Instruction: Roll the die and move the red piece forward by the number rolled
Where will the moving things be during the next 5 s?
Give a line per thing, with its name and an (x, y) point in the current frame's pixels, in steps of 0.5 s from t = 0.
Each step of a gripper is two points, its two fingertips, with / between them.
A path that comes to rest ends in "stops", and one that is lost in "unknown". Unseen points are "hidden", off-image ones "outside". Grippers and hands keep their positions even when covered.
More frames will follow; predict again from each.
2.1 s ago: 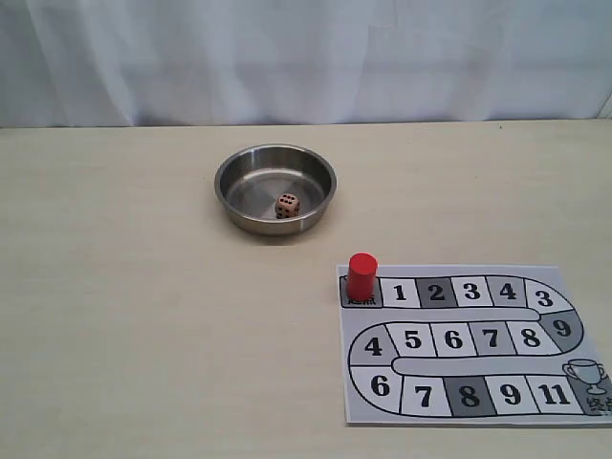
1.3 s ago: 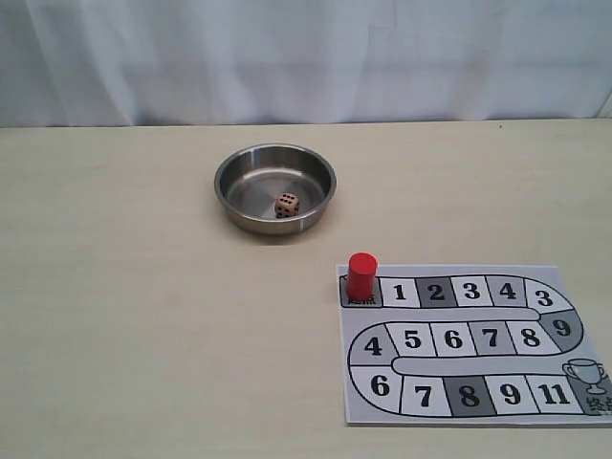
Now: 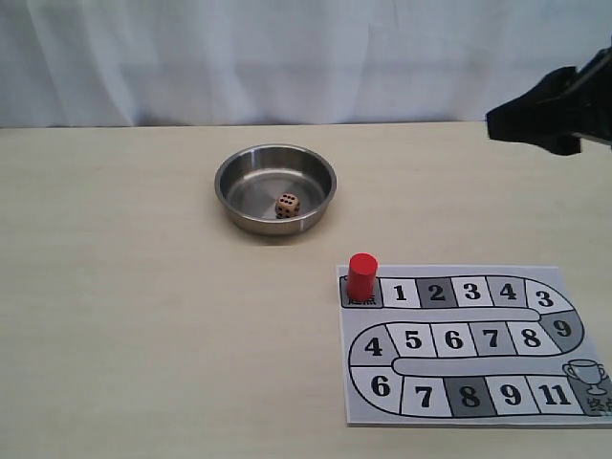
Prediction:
wooden die: (288, 206) (288, 206) (288, 206) (288, 206) (288, 206) (288, 206) (288, 206) (288, 206) (287, 206) (285, 195) (299, 178)
robot's right gripper: (486, 117)/(532, 109) (322, 130)/(372, 116) (256, 143)/(304, 129) (249, 176)/(292, 163) (261, 183)/(304, 177) (262, 197)/(304, 190) (266, 195)/(300, 189) (267, 202)/(301, 194) (271, 203)/(297, 197) (265, 187)/(292, 181) (268, 154)/(298, 148)

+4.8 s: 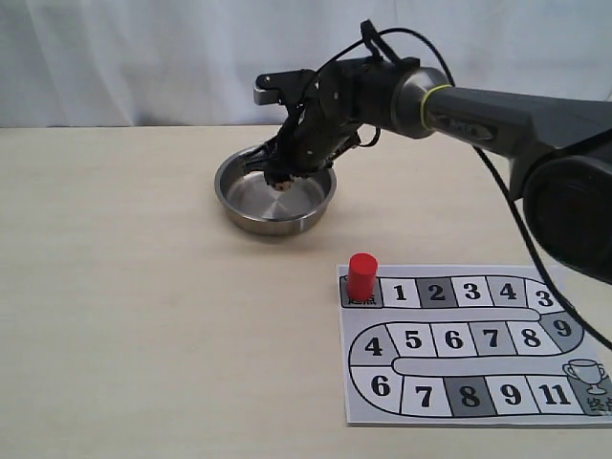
wooden die: (282, 180) (325, 175) (474, 193) (580, 194) (491, 200) (351, 222) (313, 236) (302, 246) stops
robot's right gripper: (265, 174)/(292, 168) (305, 168)/(334, 158) (455, 196)/(487, 185) (571, 188)/(607, 180) (486, 197)/(515, 198) (464, 189)/(525, 193) (509, 199)/(531, 200) (457, 181)/(460, 180) (317, 212)/(320, 210) (302, 242)/(305, 241) (303, 250)/(305, 249)

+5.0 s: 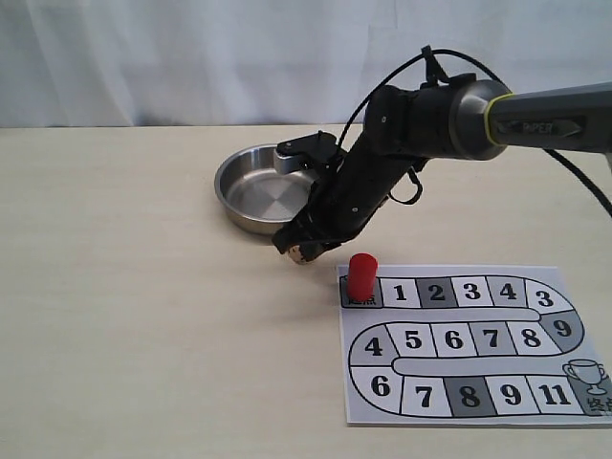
red cylindrical game piece: (361, 276) (361, 276) (361, 276) (361, 276) (361, 276) (362, 276) (364, 275) (366, 274) (367, 272) (388, 246) (404, 267)
robot's right gripper: (303, 250)/(305, 249) (306, 271)/(308, 270) (305, 270)/(308, 269) (304, 264)/(307, 263) (301, 225)/(304, 224) (327, 236)/(372, 213) (341, 267)/(383, 244) (347, 271)/(372, 259) (347, 272)/(372, 259) (365, 240)/(392, 228) (382, 259)/(409, 248)

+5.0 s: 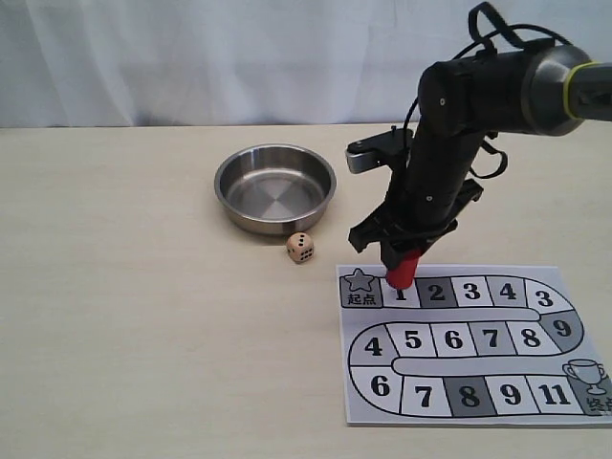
red cylindrical game piece: (404, 267) (403, 279) (433, 262) (453, 257) (470, 264) (479, 280) stops
robot's right gripper: (382, 259)/(409, 248) (381, 273)/(408, 262) (412, 256)/(440, 247) (420, 274)/(448, 265) (459, 243)/(489, 236) (458, 277)/(487, 271) (444, 273)/(492, 265) (485, 212)/(492, 212) (538, 205)/(542, 205) outside outside

